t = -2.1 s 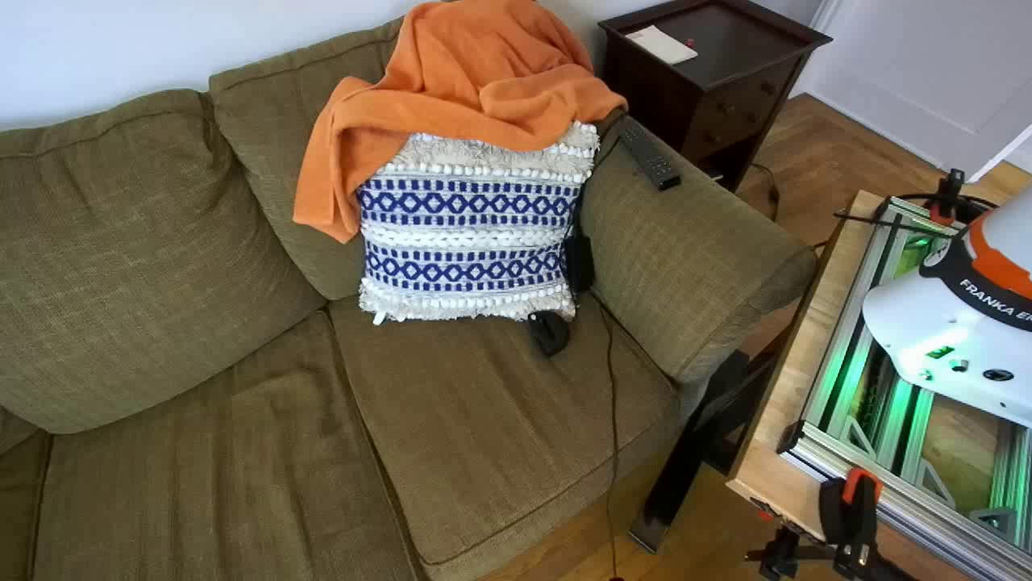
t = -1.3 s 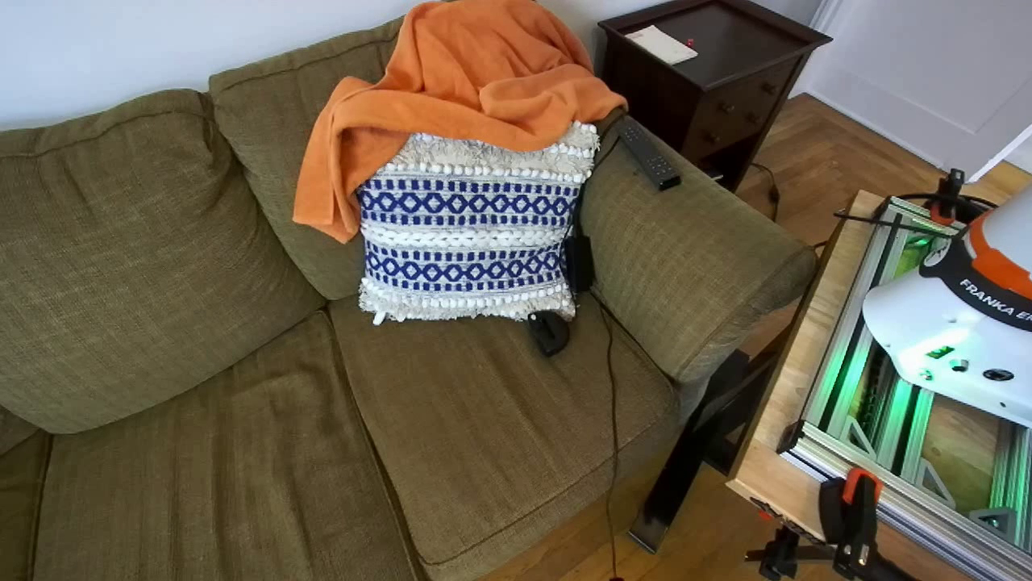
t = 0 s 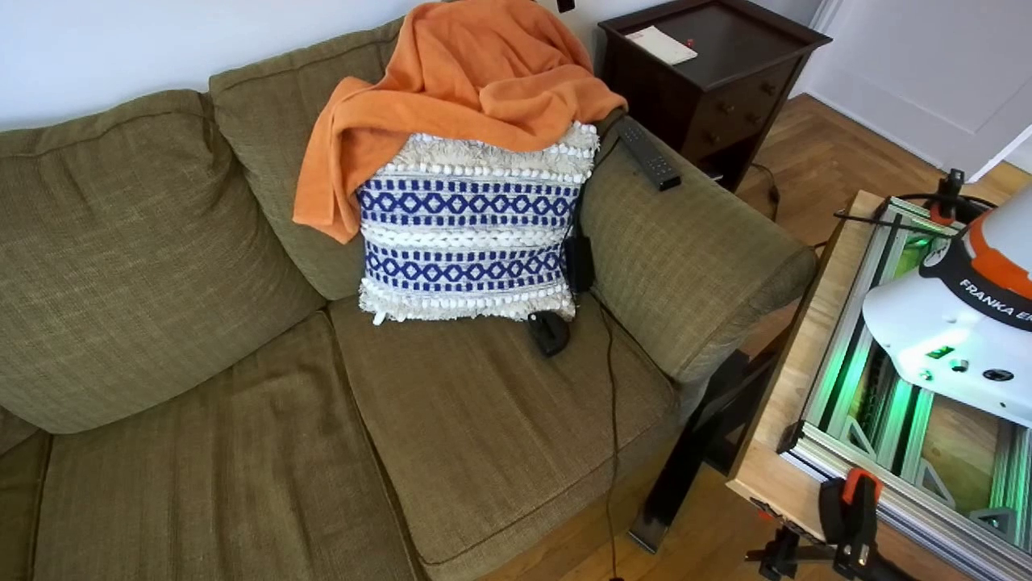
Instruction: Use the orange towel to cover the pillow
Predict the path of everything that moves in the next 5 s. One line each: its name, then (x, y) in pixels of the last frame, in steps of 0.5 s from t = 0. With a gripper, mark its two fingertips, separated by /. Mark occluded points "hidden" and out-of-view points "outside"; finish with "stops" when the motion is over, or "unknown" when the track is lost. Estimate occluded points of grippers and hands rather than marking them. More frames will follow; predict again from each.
gripper: outside/(568, 6) outside/(557, 17) (511, 42)/(527, 69) (491, 59)/(514, 84) (503, 40)/(524, 59) (505, 55)/(526, 70) (503, 73)/(523, 86) (498, 79)/(515, 91) (503, 87)/(506, 89) (517, 87)/(519, 88) (573, 88)/(575, 88)

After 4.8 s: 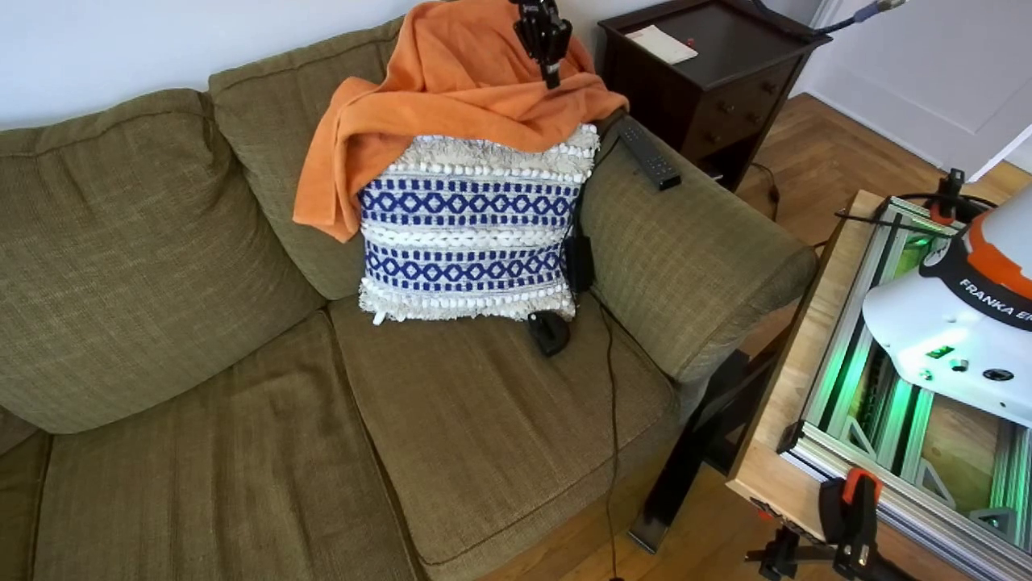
orange towel: (460, 98) (463, 121) (468, 157) (472, 182) stops
gripper: (552, 86)/(554, 86) (601, 100)/(603, 100) (617, 121)/(628, 118) (532, 103)/(567, 106) (459, 51)/(499, 75) (409, 37)/(447, 68) (408, 34)/(447, 66) (395, 66)/(437, 94) (361, 99)/(407, 123) (346, 95)/(381, 113) (356, 103)/(367, 108)

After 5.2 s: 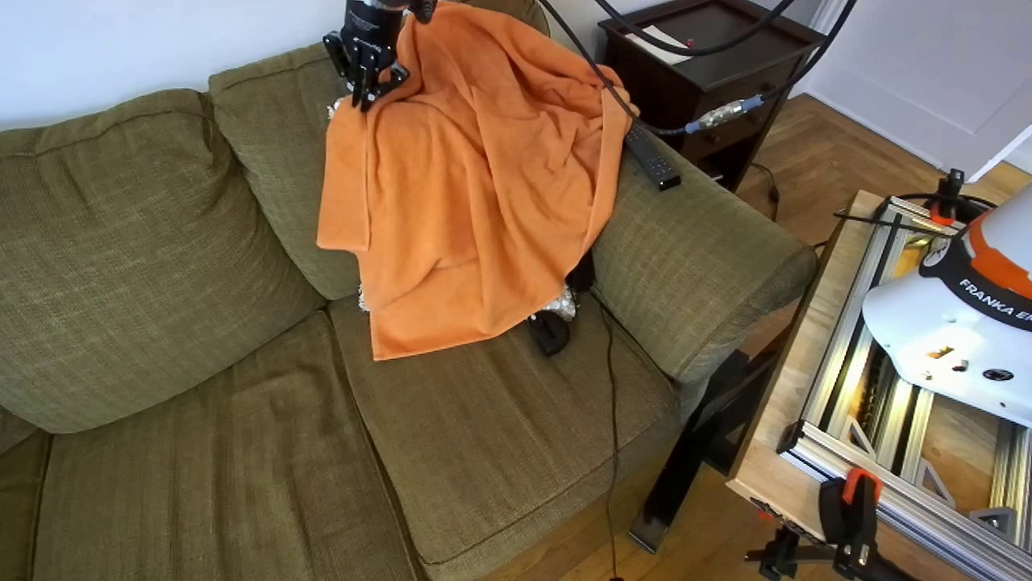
orange towel: (472, 182) (470, 182) (458, 175) (450, 169) (446, 164) (442, 158) (447, 161) (452, 170) stops
gripper: (358, 105)/(365, 108) (352, 104)/(354, 105) (306, 80)/(308, 82) (273, 45)/(275, 48) outside outside outside (319, 4)/(345, 57) (311, 47)/(336, 91) outside/(333, 23) outside

